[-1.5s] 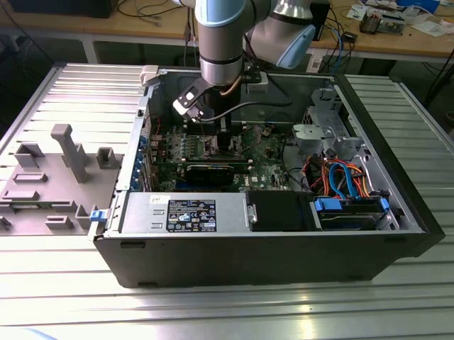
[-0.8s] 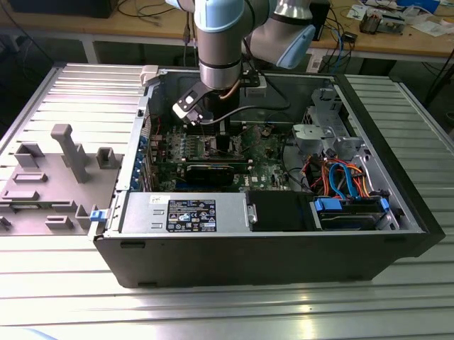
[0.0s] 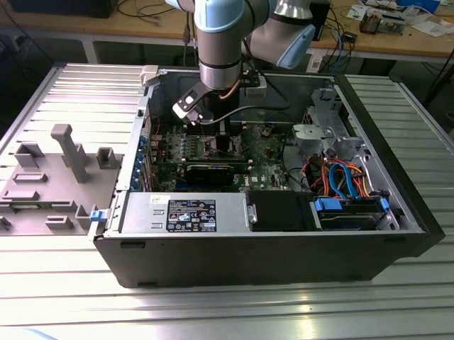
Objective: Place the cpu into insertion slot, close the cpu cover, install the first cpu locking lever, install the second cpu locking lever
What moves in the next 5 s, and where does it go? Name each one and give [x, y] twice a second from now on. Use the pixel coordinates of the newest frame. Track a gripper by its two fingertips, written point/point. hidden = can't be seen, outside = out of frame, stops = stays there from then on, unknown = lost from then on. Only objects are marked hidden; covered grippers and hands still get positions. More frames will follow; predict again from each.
gripper: [222, 155]/[222, 142] [223, 155]/[222, 140] [223, 153]/[222, 138] [222, 149]/[221, 134] [222, 147]/[221, 138] [222, 144]/[221, 142] [221, 143]/[221, 143] stops

